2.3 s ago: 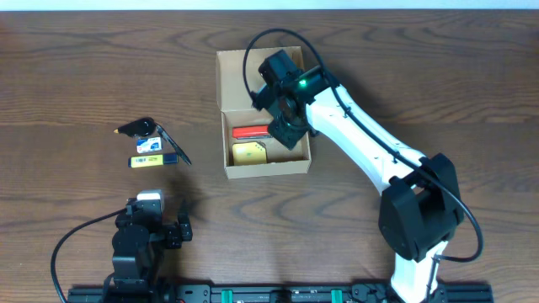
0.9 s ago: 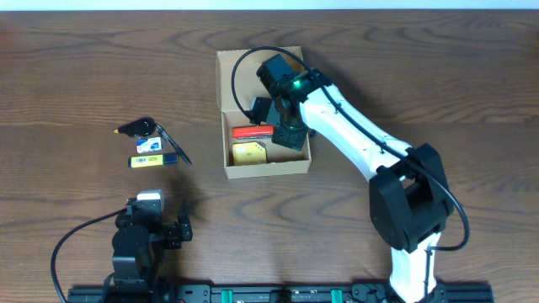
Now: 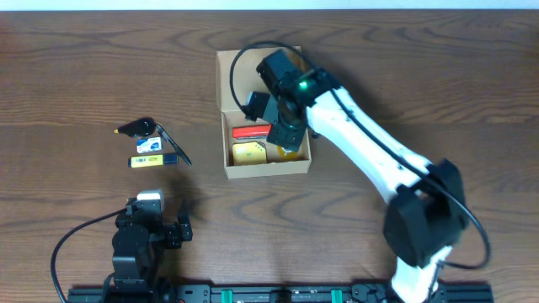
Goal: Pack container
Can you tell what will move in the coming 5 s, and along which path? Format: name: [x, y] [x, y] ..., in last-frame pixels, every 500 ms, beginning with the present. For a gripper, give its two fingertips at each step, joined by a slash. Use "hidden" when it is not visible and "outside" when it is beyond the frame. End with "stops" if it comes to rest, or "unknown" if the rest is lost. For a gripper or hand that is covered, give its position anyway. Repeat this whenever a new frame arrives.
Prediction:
robot's left gripper: [143, 203]/[184, 202] [143, 203]/[184, 202] [142, 203]/[184, 202] [139, 204]/[181, 202] [138, 204]/[179, 202] [153, 208]/[186, 196] [129, 194]/[172, 184] [120, 163]/[165, 151] [132, 149]/[174, 143] [118, 153]/[159, 147] [128, 158]/[165, 153]
robot's right gripper: [280, 142]/[289, 116] [279, 148]/[291, 127] [285, 155]/[298, 135] [319, 163]/[333, 143] [340, 213]/[363, 179] [341, 225]/[369, 181] stops

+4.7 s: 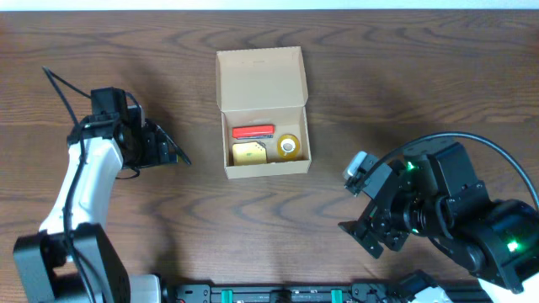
robot's left gripper: [125, 159]/[164, 154] [127, 156]/[165, 151] [126, 149]/[163, 143] [128, 148]/[160, 141] [134, 149]/[163, 142] [137, 149]/[162, 143] [141, 150]/[159, 146] [136, 147]/[154, 142] [167, 124]/[186, 121] [228, 136]/[248, 136] [243, 142]/[262, 141]

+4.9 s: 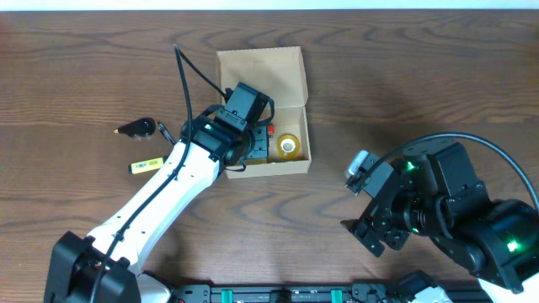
robot's left gripper: [244, 142]/[263, 142] [245, 143]/[264, 142] [251, 137]/[270, 135] [271, 148]/[290, 147] [279, 148]/[298, 147] [282, 150]/[300, 150] [282, 151]/[300, 150] [280, 151]/[304, 151] [275, 126]/[301, 127] [268, 112]/[298, 116] [260, 113]/[290, 117]

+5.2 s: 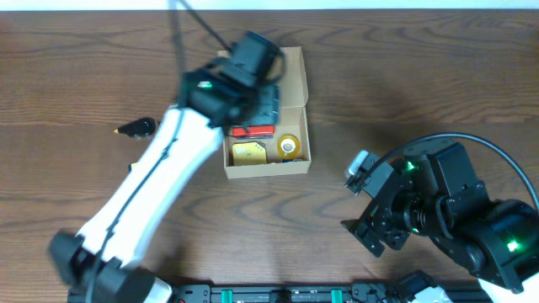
robot's left gripper: [235, 104]/[269, 106] [125, 109]/[162, 98] [119, 139]/[144, 108] [122, 137]/[139, 100] [133, 156]/[139, 119] [140, 141]/[143, 106] [141, 147]/[143, 113] [137, 142]/[138, 110] [137, 143]/[138, 113] [139, 139]/[140, 116] [142, 133]/[143, 121]

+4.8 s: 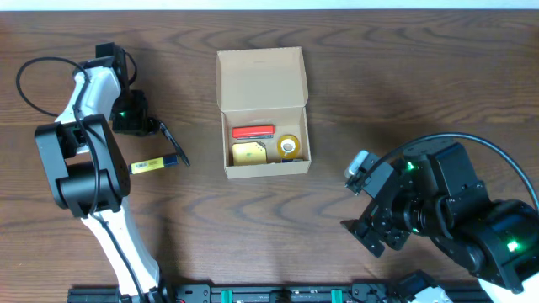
black correction tape dispenser: [141, 125] [141, 125] [177, 117] [211, 113] [237, 126] [240, 129] [240, 132] [238, 136] [239, 141] [240, 146] [239, 148]
robot's left gripper: [141, 133]/[142, 121] [139, 132]/[142, 121] [134, 89]/[145, 79] [212, 108]/[227, 103] [233, 125]/[246, 121] [236, 127]/[249, 124] [236, 126]/[249, 123] [231, 135]/[245, 134] [233, 141]/[247, 141] [234, 139]/[247, 138] [235, 143]/[248, 141]

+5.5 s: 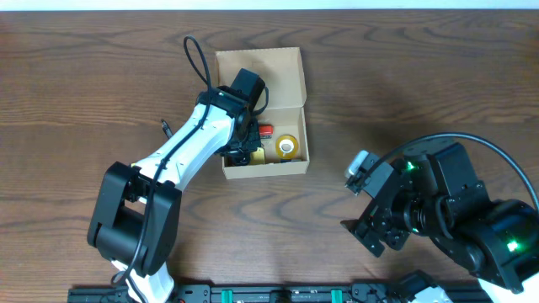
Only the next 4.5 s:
robot's left gripper: [234, 148]/[247, 146] [232, 148]/[250, 146] [232, 148]/[248, 147] [240, 106]/[251, 104] [164, 107]/[173, 103] [160, 140]/[172, 132] [163, 141]/[179, 129] [169, 149]/[182, 140] [170, 145]/[181, 137] [172, 147]/[181, 141]

